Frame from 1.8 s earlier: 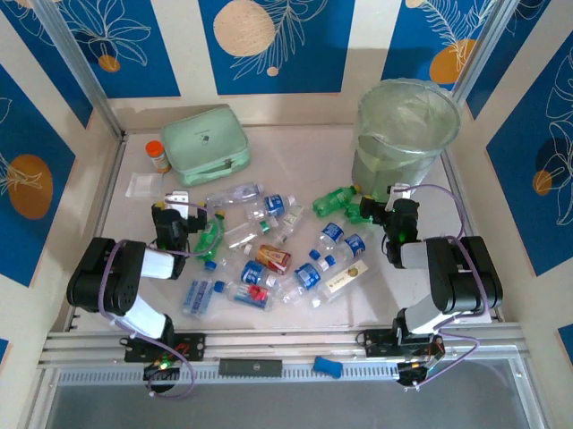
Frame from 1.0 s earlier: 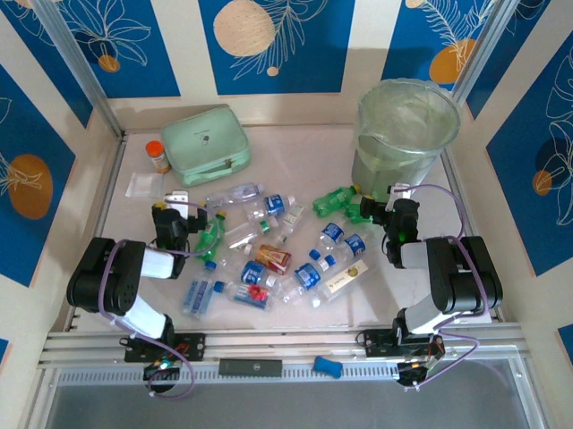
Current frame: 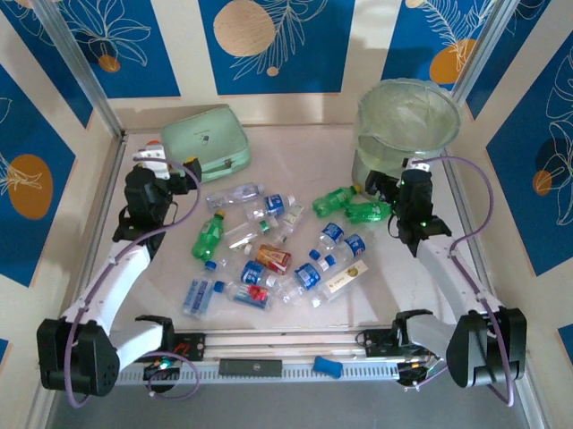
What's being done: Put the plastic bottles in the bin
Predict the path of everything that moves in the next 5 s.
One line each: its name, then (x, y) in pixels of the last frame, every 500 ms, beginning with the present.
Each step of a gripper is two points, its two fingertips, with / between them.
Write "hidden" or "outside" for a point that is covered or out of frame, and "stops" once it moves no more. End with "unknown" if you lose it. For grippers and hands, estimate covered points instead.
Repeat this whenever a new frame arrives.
clear bottle with cream label: (343, 282) (343, 282) (343, 282) (343, 281) (344, 277) (346, 253) (344, 162) (390, 77) (423, 64) hidden hidden
robot's left gripper: (157, 162)/(191, 159) (230, 185)/(258, 189) (243, 192)/(271, 196) (239, 193)/(267, 196) (235, 193)/(264, 195) (234, 192)/(263, 193) (209, 201)/(233, 191) (199, 200)/(224, 191) (198, 205)/(224, 195) stops
robot's right gripper: (378, 175)/(409, 185) (356, 220)/(385, 236) (347, 259)/(372, 279) (342, 266)/(360, 288) (344, 266)/(355, 280) (349, 240)/(361, 252) (338, 149)/(353, 153) (386, 68)/(405, 71) (417, 66)/(435, 68) (392, 114)/(408, 117) (388, 124)/(409, 130)

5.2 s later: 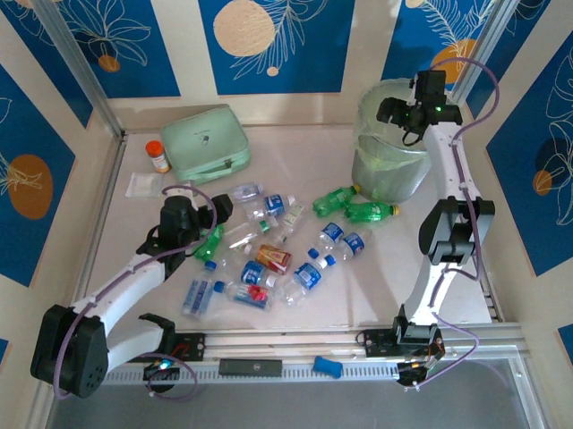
square bluish bottle with blue cap: (200, 292) (200, 292) (200, 292) (200, 292) (200, 292) (198, 293) (196, 294) (197, 282) (213, 233) (227, 208) (241, 200)
robot's left gripper: (198, 207)/(225, 198) (195, 205)/(223, 197) (186, 233)/(216, 225) (183, 266)/(214, 257) (184, 286)/(216, 278) (180, 293)/(210, 286) (186, 290)/(207, 286) (183, 282)/(200, 278) (197, 225)/(213, 221) (233, 192)/(245, 186) (242, 191)/(252, 185)
robot's right gripper: (386, 114)/(415, 122) (358, 104)/(392, 107) (308, 178)/(337, 179) (291, 191)/(319, 194) (291, 190)/(318, 194) (291, 190)/(318, 194) (290, 191)/(317, 194) (289, 192)/(316, 195) (274, 194)/(298, 191) (249, 216)/(268, 205) (245, 219)/(266, 209)

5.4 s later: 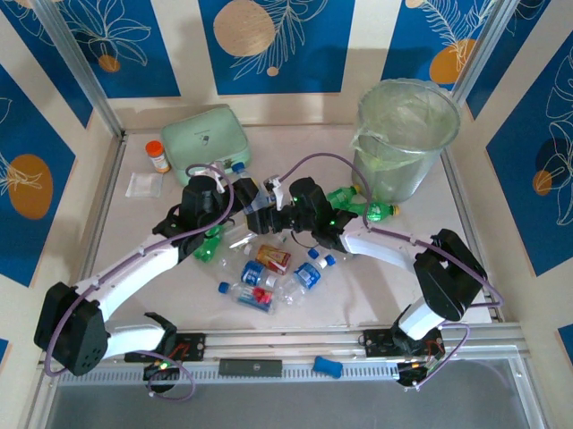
square bluish bottle with blue cap: (252, 194) (265, 190) (312, 147) (384, 105) (411, 104) hidden hidden hidden hidden hidden hidden
robot's left gripper: (246, 191)/(256, 185) (228, 193)/(250, 179) (194, 205)/(217, 189) (216, 214)/(239, 203) (228, 210)/(252, 203) (226, 211)/(251, 205) (225, 210)/(251, 204) (200, 210)/(231, 207) (185, 234)/(216, 228) (188, 244)/(218, 239) (193, 243)/(218, 239)
robot's right gripper: (247, 217)/(262, 210) (253, 214)/(266, 208) (292, 170)/(308, 166) (378, 119)/(397, 121) (397, 121)/(413, 127) (391, 123)/(412, 131) (390, 109)/(417, 118) (316, 156)/(344, 155) (277, 192)/(304, 191) stops

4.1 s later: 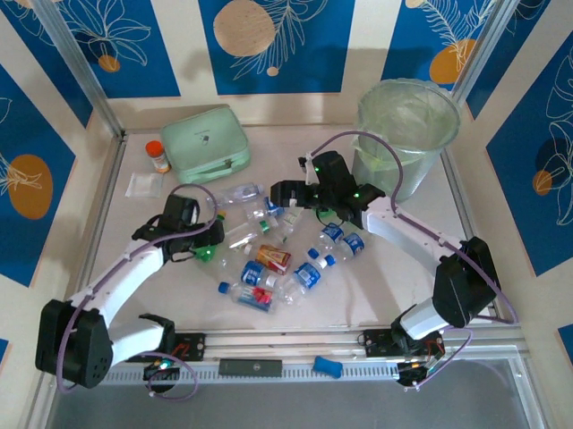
green bottle with yellow cap: (209, 237) (209, 236) (209, 235) (207, 233) (205, 225) (223, 198) (251, 197) (262, 198) (263, 198) (292, 167) (328, 128)
robot's left gripper: (185, 237)/(216, 231) (189, 244)/(218, 239) (193, 244)/(218, 239) (195, 245)/(215, 241) (195, 238)/(212, 234) (214, 205)/(229, 205) (251, 209)/(263, 212) (260, 208)/(272, 212) (259, 208)/(273, 212) (243, 204)/(268, 210) (209, 219)/(239, 215)
robot's right gripper: (275, 193)/(302, 193) (274, 191)/(300, 191) (273, 192)/(300, 193) (272, 189)/(299, 190) (273, 188)/(300, 189) (263, 187)/(286, 186) (255, 188)/(275, 186) (251, 193)/(268, 193) (252, 193)/(264, 193) (268, 186)/(282, 186) (307, 128)/(326, 126)

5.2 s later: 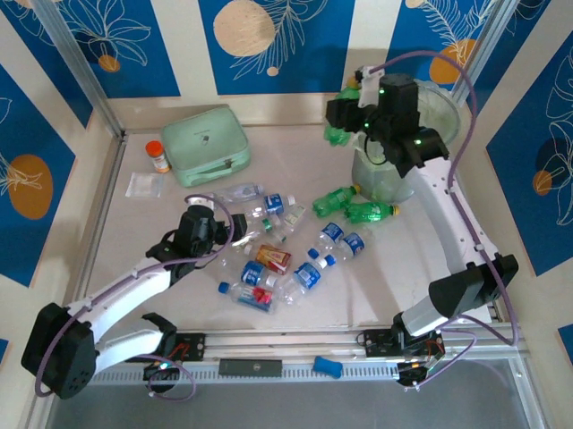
green bottle with yellow cap: (343, 113) (371, 116) (398, 120) hidden hidden hidden (394, 156) stops
robot's left gripper: (209, 221)/(239, 218) (212, 225)/(241, 222) (211, 224)/(241, 221) (211, 224)/(240, 221) (210, 220)/(240, 216) (212, 185)/(240, 181) (225, 173)/(251, 177) (224, 186)/(249, 189) (221, 205)/(247, 204) (217, 209)/(239, 209) (214, 210)/(234, 210)
robot's right gripper: (332, 105)/(353, 103) (396, 74)/(421, 72) (396, 116)/(418, 115) (390, 116)/(420, 118) (373, 99)/(407, 103) (308, 171)/(336, 168) (297, 177)/(322, 176) stops

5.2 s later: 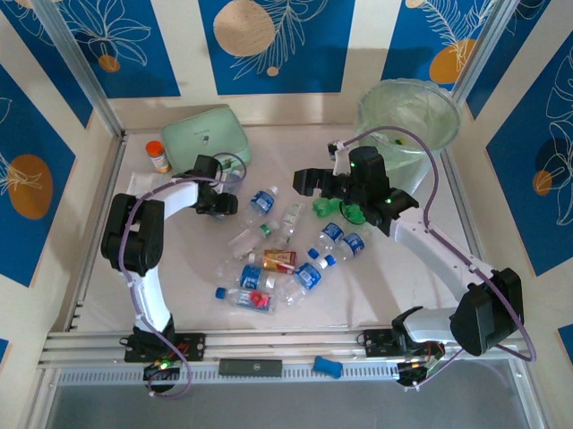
clear bottle with white cap: (227, 196) (233, 180) (268, 179) (284, 179) (293, 179) (300, 176) (316, 154) (381, 107) (415, 103) (411, 116) (402, 136)
robot's left gripper: (216, 209)/(232, 209) (224, 200)/(236, 201) (260, 196)/(270, 197) (283, 199)/(291, 201) (292, 202)/(299, 206) (291, 202)/(303, 208) (272, 209)/(291, 216) (236, 214)/(263, 215) stops
robot's right gripper: (295, 177)/(321, 176) (295, 177)/(321, 176) (288, 177)/(312, 178) (276, 182)/(298, 184) (281, 180)/(295, 181) (286, 178)/(298, 179) (304, 149)/(317, 149) (369, 95)/(385, 96) (418, 89)/(435, 93) (403, 114)/(421, 118) (400, 103)/(430, 109)

